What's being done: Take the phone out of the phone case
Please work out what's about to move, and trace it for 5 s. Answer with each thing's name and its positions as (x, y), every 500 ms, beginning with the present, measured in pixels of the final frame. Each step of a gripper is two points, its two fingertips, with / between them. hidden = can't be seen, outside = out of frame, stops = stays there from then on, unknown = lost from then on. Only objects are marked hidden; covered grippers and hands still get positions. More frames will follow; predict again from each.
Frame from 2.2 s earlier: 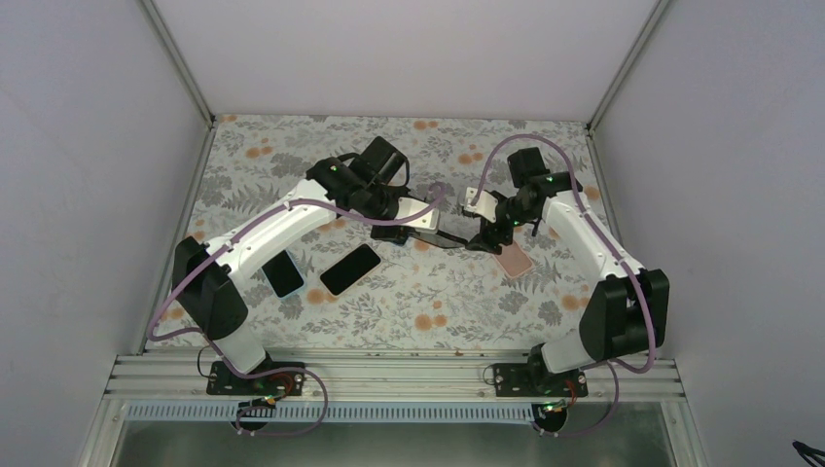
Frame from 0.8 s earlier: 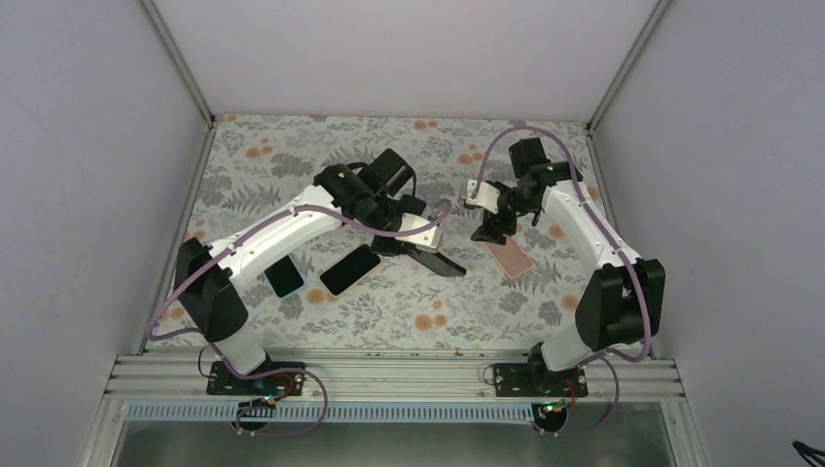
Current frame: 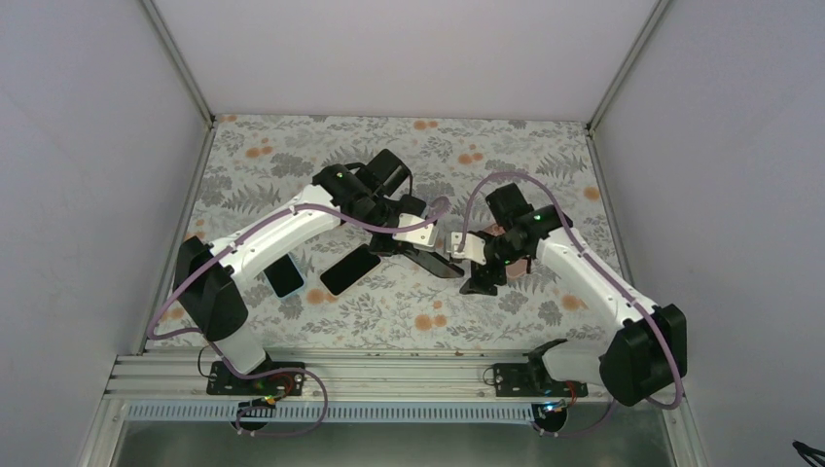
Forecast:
black phone with magenta edge: (433, 262) (433, 262) (431, 262) (431, 262) (431, 262) (430, 260) (430, 255) (430, 251) (425, 252) (443, 205) (456, 117)
black phone case: (433, 262) (433, 262) (431, 262) (431, 262) (431, 262) (430, 260) (430, 255) (430, 251) (425, 252) (443, 205) (456, 117)
robot's left gripper: (418, 250)/(416, 254) (418, 250)/(417, 254) (416, 251)/(414, 255) (415, 251)/(414, 255) (415, 251)/(414, 255) (414, 250)/(413, 254) (415, 246)/(413, 250) (424, 244)/(423, 247) (418, 247)/(417, 250) (434, 166)/(438, 213) (442, 134)/(460, 179)
robot's right gripper: (463, 291)/(463, 256) (462, 284)/(465, 251) (462, 274)/(465, 243) (461, 274)/(464, 243) (461, 276)/(465, 245) (460, 272)/(465, 243) (459, 263)/(466, 235) (456, 258)/(464, 227) (437, 268)/(435, 245) (454, 211)/(455, 209) (472, 121)/(474, 120)

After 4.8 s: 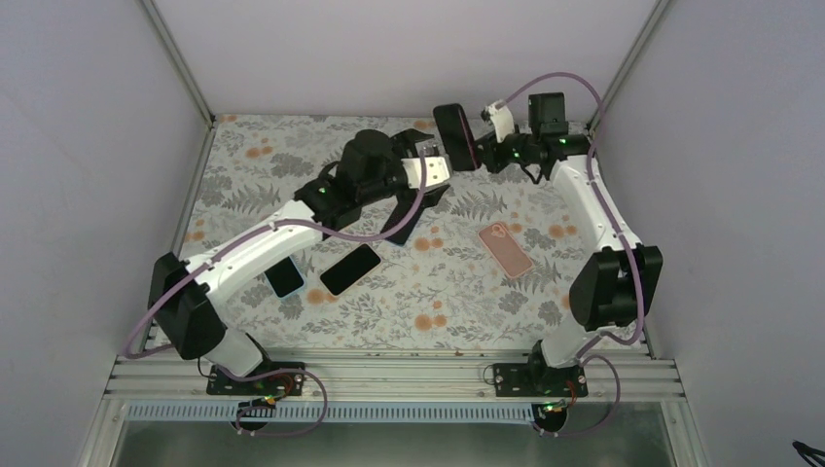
black phone with magenta edge: (455, 137) (459, 78) (454, 88) (449, 92) (447, 91) (443, 89) (431, 88) (424, 84) (427, 75) (429, 76) (397, 105)
black phone case: (455, 137) (459, 78) (454, 88) (449, 92) (447, 91) (443, 89) (431, 88) (425, 84) (428, 76) (430, 77) (438, 127)
robot's left gripper: (433, 138)/(448, 185) (437, 120)/(464, 156) (432, 107)/(465, 138) (434, 106)/(466, 136) (427, 105)/(459, 134) (424, 102)/(456, 130) (418, 108)/(439, 126) (416, 104)/(428, 115) (417, 103)/(421, 107) (416, 102)/(420, 105) (386, 83)/(387, 85)
robot's right gripper: (467, 149)/(470, 148) (469, 94)/(472, 93) (462, 104)/(465, 104) (458, 109)/(460, 108) (457, 111)/(459, 110) (454, 109)/(456, 108) (439, 107)/(442, 106) (425, 107)/(427, 106) (424, 103)/(427, 102) (425, 102)/(428, 101) (485, 124)/(488, 123)

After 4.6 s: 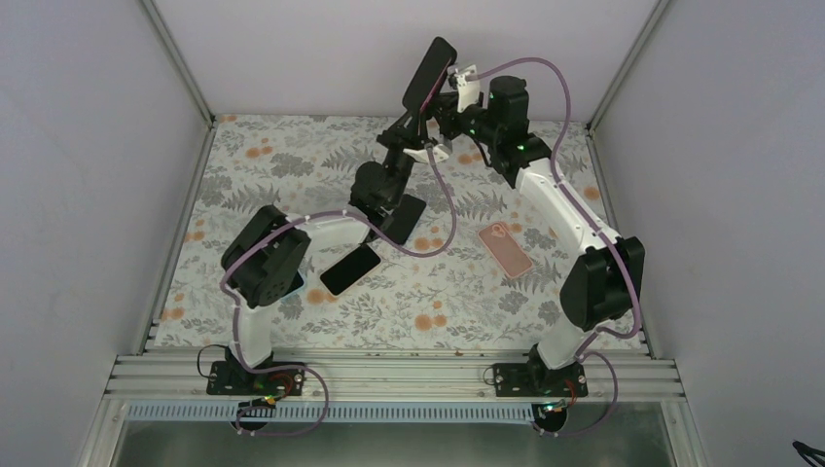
black phone with magenta edge: (429, 76) (386, 116) (343, 155) (316, 187) (317, 206) stops
black phone case: (431, 77) (440, 145) (450, 212) (459, 254) (466, 255) (472, 259) stops
phone in cream case: (351, 268) (351, 268) (351, 268) (351, 268) (351, 268) (351, 268) (351, 268) (351, 269) (351, 271) (356, 275) (370, 276)
robot's left gripper: (416, 103)/(420, 106) (378, 84)/(381, 86) (323, 163)/(323, 165) (323, 199)/(323, 201) (323, 211)/(327, 228) (321, 212)/(328, 248) (324, 239)/(324, 240) (321, 270)/(321, 270) (322, 271)/(322, 271) (329, 285)/(329, 286) (373, 295)/(373, 295)
robot's right gripper: (429, 102)/(432, 101) (490, 130)/(493, 129) (473, 221)/(475, 220) (470, 266)/(472, 265) (478, 266)/(480, 265) (489, 257)/(509, 243) (445, 262)/(445, 261) (406, 280)/(406, 279) (392, 273)/(392, 272) (381, 267)/(382, 266) (369, 253)/(370, 252)

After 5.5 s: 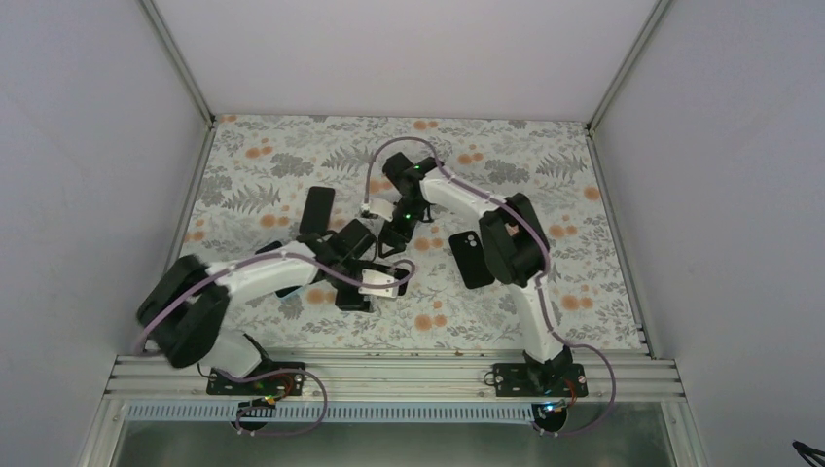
phone in cream case: (378, 277) (378, 277) (378, 277) (378, 276) (378, 275) (377, 267) (374, 250) (362, 236) (358, 232) (359, 230) (368, 225)
robot's left gripper: (375, 287)/(371, 311) (321, 213)/(333, 255) (288, 194)/(313, 227) (287, 198)/(313, 228) (297, 205)/(322, 234) (317, 224)/(335, 252) (335, 237)/(346, 254) (341, 231)/(349, 242) (345, 229)/(347, 233) (346, 227)/(346, 229) (357, 212)/(357, 215)
robot's right gripper: (382, 256)/(388, 239) (394, 283)/(401, 250) (383, 287)/(391, 252) (380, 294)/(388, 260) (382, 290)/(388, 257) (382, 284)/(387, 257) (376, 260)/(382, 231) (366, 244)/(373, 215) (363, 242)/(370, 212) (360, 245)/(369, 205) (400, 232)/(407, 193)

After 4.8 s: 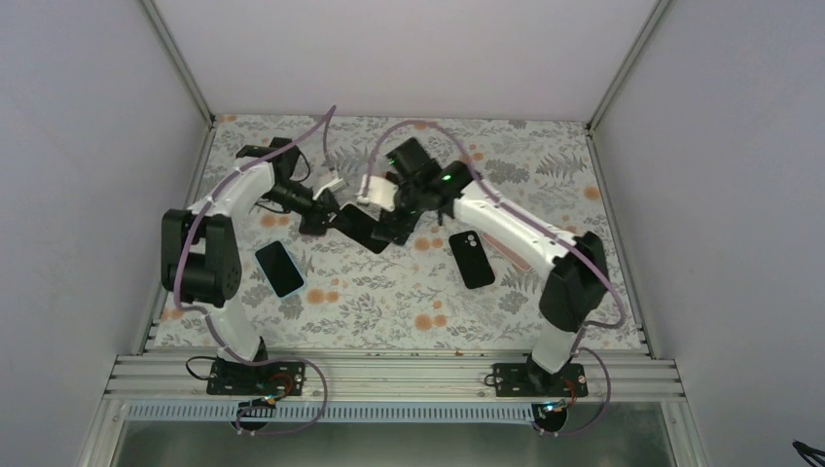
phone in cream case: (361, 228) (381, 217) (384, 231) (387, 227) (394, 228) (403, 222) (406, 229) (404, 201) (452, 117) (447, 99) (447, 98)
robot's left gripper: (349, 222)/(350, 224) (362, 211)/(362, 214) (365, 225)/(364, 229) (368, 223)/(368, 227) (381, 228)/(380, 232) (389, 220)/(388, 224) (388, 225)/(387, 228) (381, 162)/(387, 188) (405, 130)/(421, 165) (435, 113)/(460, 149) (436, 109)/(464, 142)
robot's right gripper: (375, 236)/(383, 195) (415, 256)/(414, 220) (416, 253)/(413, 222) (419, 247)/(416, 220) (429, 234)/(430, 211) (430, 225)/(432, 207) (415, 235)/(415, 222) (416, 204)/(417, 202) (467, 127)/(469, 126) (459, 112)/(462, 112) (460, 114)/(462, 113)

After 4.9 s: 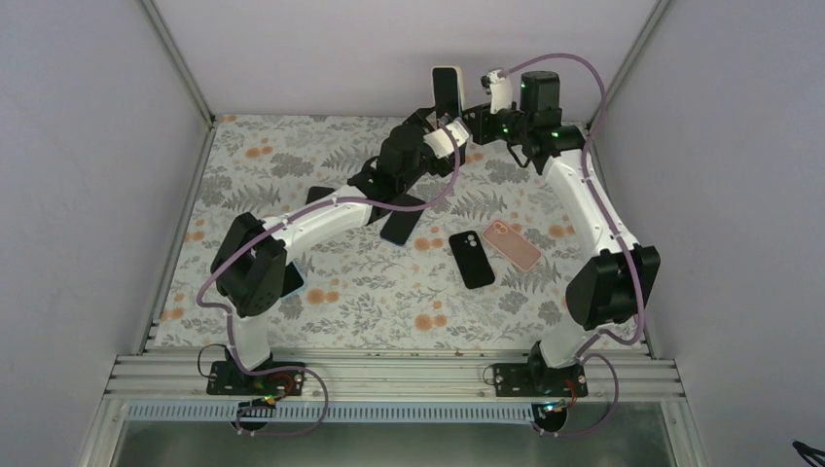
robot's left gripper: (437, 109)/(464, 142) (438, 109)/(466, 141) (447, 108)/(475, 143) (437, 106)/(464, 138) (441, 111)/(468, 143) (433, 110)/(461, 141) (433, 111)/(460, 142) (433, 106)/(462, 138) (433, 103)/(459, 132) (424, 103)/(444, 126) (416, 100)/(428, 112)
robot's right gripper: (460, 115)/(462, 115) (459, 115)/(461, 115) (460, 115)/(462, 114) (460, 119)/(462, 118) (460, 118)/(462, 118) (461, 115)/(463, 115) (458, 117)/(461, 116) (456, 118)/(459, 117) (457, 114)/(459, 113) (450, 110)/(452, 109) (444, 113)/(446, 112)

